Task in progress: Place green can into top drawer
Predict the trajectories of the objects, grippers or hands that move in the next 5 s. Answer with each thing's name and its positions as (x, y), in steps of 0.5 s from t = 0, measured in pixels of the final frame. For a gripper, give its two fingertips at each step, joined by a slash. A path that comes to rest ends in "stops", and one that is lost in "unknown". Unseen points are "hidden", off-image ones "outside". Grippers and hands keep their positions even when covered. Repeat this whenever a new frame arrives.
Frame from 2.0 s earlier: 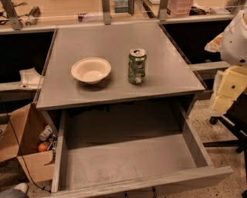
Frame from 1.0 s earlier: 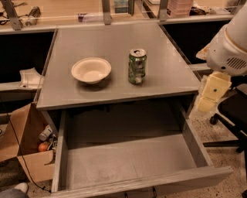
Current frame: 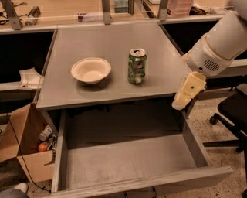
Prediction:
robot gripper with yellow fingers: (176, 107)/(183, 58) (171, 103)/(179, 57) (166, 99)/(176, 57) (159, 94)/(171, 56) (149, 87)/(161, 53) (141, 90)/(152, 58) (138, 89)/(150, 59) (135, 89)/(146, 59) (131, 89)/(143, 59) (131, 87)/(143, 58) (127, 83)/(139, 54)

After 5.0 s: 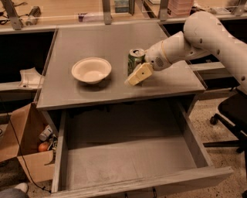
green soda can: (137, 67) (135, 66) (133, 66) (134, 65) (138, 62) (143, 59) (148, 56) (154, 57) (161, 58) (165, 59) (166, 64)
robot gripper with yellow fingers: (127, 83)/(139, 54) (125, 79)/(135, 57) (126, 76)/(133, 60) (127, 75)/(134, 59) (130, 73)/(138, 56) (134, 71)/(142, 54) (139, 68)/(147, 51) (144, 70)/(154, 52) (150, 71)/(160, 53) (154, 72)/(165, 54) (154, 77)/(166, 59)

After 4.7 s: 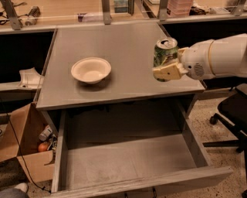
green soda can: (165, 59) (167, 67) (168, 75) (169, 88) (170, 100) (169, 111) (162, 119) (156, 126) (149, 131) (143, 135) (138, 135)
robot gripper with yellow fingers: (154, 72)/(164, 54) (154, 79)/(167, 61) (155, 87)/(169, 69) (155, 98)/(171, 81) (155, 110)/(173, 94) (153, 120)/(172, 104) (148, 127)/(166, 113) (143, 133)/(160, 120) (137, 138)/(153, 124) (132, 142)/(147, 128) (127, 140)/(143, 128)

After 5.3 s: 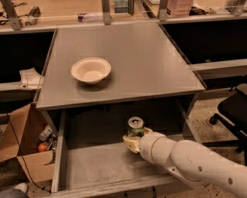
green soda can: (135, 134) (134, 134) (134, 136) (135, 136) (133, 130) (132, 126) (135, 130) (135, 126) (135, 128) (136, 132) (136, 134)
robot gripper with yellow fingers: (124, 138)/(141, 127) (123, 137)/(139, 128) (123, 138)/(140, 130) (124, 138)/(141, 130) (122, 133)/(139, 124) (121, 129)/(138, 121) (124, 131)/(141, 124) (123, 130)/(140, 121) (124, 133)/(139, 123) (124, 138)/(140, 127) (125, 139)/(140, 128)

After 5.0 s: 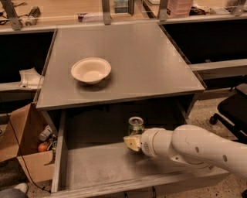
green soda can: (136, 134) (130, 138) (125, 142) (125, 144) (125, 146) (125, 147) (128, 145) (131, 145) (127, 147) (125, 150) (124, 153)
robot gripper with yellow fingers: (125, 139)/(140, 128) (119, 145)/(134, 133) (117, 149)/(130, 136) (117, 152)/(129, 138) (117, 155)/(129, 141) (118, 157)/(129, 142) (120, 156)/(131, 141) (124, 157)/(134, 141) (122, 159)/(131, 143) (120, 162)/(128, 146) (120, 165)/(128, 148)

